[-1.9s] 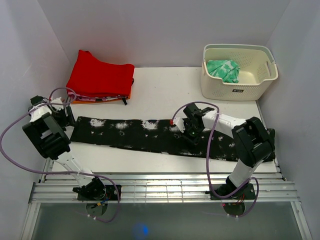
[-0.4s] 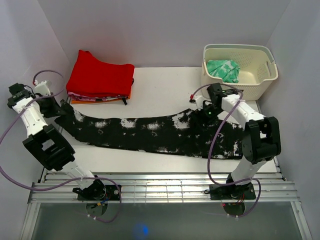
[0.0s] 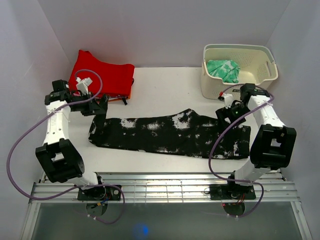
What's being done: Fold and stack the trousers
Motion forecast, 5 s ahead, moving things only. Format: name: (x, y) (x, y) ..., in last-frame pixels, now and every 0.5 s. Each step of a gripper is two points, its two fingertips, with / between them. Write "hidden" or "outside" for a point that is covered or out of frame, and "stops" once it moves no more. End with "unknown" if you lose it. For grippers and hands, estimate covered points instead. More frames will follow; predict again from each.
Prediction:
black and white trousers: (173, 135) (175, 135) (177, 135) (178, 135) (180, 135) stops
robot's left gripper: (105, 112)/(105, 112) (133, 120)/(133, 120) (151, 125)/(151, 125) (159, 133)/(159, 133) (163, 132)/(163, 132) (162, 134)/(170, 133) (155, 111)/(167, 110) (115, 111)/(126, 109) (112, 115)/(124, 112) stops
robot's right gripper: (219, 132)/(229, 127) (232, 137)/(244, 135) (228, 144)/(240, 145) (228, 144)/(239, 145) (227, 144)/(238, 145) (228, 141)/(240, 142) (221, 111)/(230, 111) (176, 122)/(181, 121) (165, 130)/(173, 130) (167, 131)/(169, 131) (168, 129)/(168, 129)

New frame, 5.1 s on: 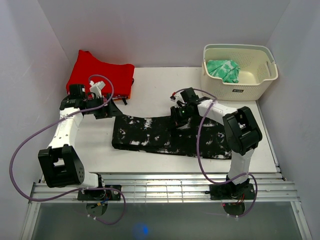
robot's left gripper: (113, 115)/(122, 114) (123, 129)/(127, 127) (125, 139)/(128, 136) (125, 141)/(129, 137) (122, 121)/(126, 120) (124, 123)/(128, 120) (118, 125)/(121, 124) (121, 143)/(124, 140) (113, 133)/(120, 131) (104, 134)/(110, 131) (113, 135)/(115, 132)
robot's right gripper: (168, 130)/(168, 130) (170, 132)/(170, 132) (171, 133)/(171, 133) (171, 135)/(171, 135) (170, 133)/(170, 133) (171, 135)/(171, 135) (171, 134)/(171, 134) (171, 134)/(171, 134) (174, 127)/(180, 126) (213, 116)/(222, 117) (239, 139)/(248, 144)

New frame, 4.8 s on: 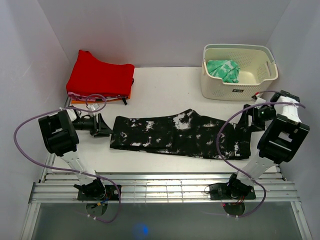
black and white trousers: (181, 135) (180, 135) (171, 134) (164, 132) (168, 129) (173, 128) stops
robot's left gripper: (109, 134)/(113, 132) (115, 133)/(115, 131) (106, 124)/(106, 124) (101, 118)/(101, 118) (130, 103)/(130, 103) (175, 114)/(175, 114) (195, 126)/(195, 126) (205, 127)/(205, 127) (208, 130)/(208, 130) (210, 128)/(210, 128) (201, 127)/(208, 126)
robot's right gripper: (235, 128)/(246, 131) (236, 142)/(244, 147) (233, 140)/(241, 146) (221, 139)/(225, 142) (214, 137)/(214, 137) (209, 135)/(210, 135) (207, 135)/(207, 135) (205, 135)/(205, 135) (204, 135)/(204, 135) (202, 135)/(203, 136) (206, 128)/(214, 131)

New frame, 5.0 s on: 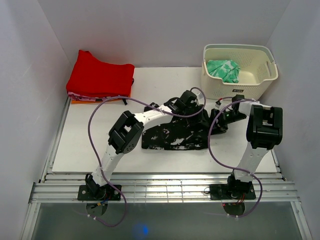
black and white trousers: (175, 129) (175, 129) (175, 129) (176, 128) (177, 128) (177, 124) (177, 119) (177, 119) (175, 118) stops
robot's left gripper: (205, 127)/(209, 127) (177, 113)/(186, 114) (158, 132)/(161, 131) (152, 137)/(154, 134) (154, 110)/(156, 110) (153, 102)/(157, 101) (134, 107)/(143, 107) (148, 114)/(158, 119) (159, 111)/(168, 122) (154, 119)/(163, 129) (153, 125)/(161, 134)
robot's right gripper: (204, 131)/(209, 134) (218, 110)/(228, 111) (190, 133)/(194, 136) (192, 133)/(196, 139) (194, 113)/(199, 114) (193, 108)/(199, 110) (204, 113)/(216, 114) (201, 130)/(212, 135) (196, 125)/(205, 131) (197, 127)/(204, 134) (198, 124)/(204, 132)

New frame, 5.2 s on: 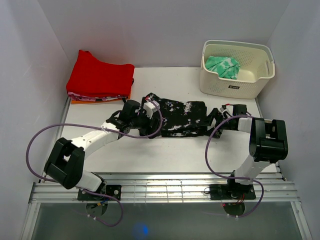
robot's left gripper: (152, 125)/(161, 133) (140, 122)/(151, 126) (170, 113)/(177, 126) (189, 125)/(192, 140) (192, 126)/(193, 133) (194, 128)/(194, 131) (193, 130)/(194, 132) (143, 109)/(151, 110) (134, 140)/(142, 136) (137, 134)/(144, 129) (143, 127)/(143, 127)
robot's right gripper: (198, 124)/(203, 133) (197, 124)/(203, 133) (198, 127)/(202, 133) (198, 127)/(202, 133) (197, 126)/(202, 134) (196, 126)/(201, 136) (196, 130)/(197, 132) (195, 131)/(197, 133) (193, 132)/(195, 134) (193, 133)/(195, 135) (192, 131)/(194, 132)

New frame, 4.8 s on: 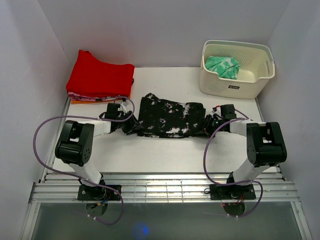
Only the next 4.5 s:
black and white trousers: (171, 118) (167, 110) (148, 91) (116, 66) (97, 68) (97, 72) (99, 74) stops
robot's left gripper: (140, 131)/(144, 128) (141, 120)/(141, 120) (131, 87)/(131, 87) (85, 64)/(85, 64) (68, 74)/(68, 74) (70, 81)/(70, 81) (69, 82)/(69, 82) (52, 82)/(65, 76) (75, 84)/(91, 84) (124, 120)/(136, 122)
robot's right gripper: (193, 133)/(195, 135) (190, 125)/(192, 126) (179, 100)/(182, 100) (144, 74)/(146, 73) (121, 86)/(123, 85) (121, 87)/(123, 86) (123, 82)/(135, 76) (159, 48)/(174, 41) (213, 87)/(228, 82) (210, 133)/(223, 128)

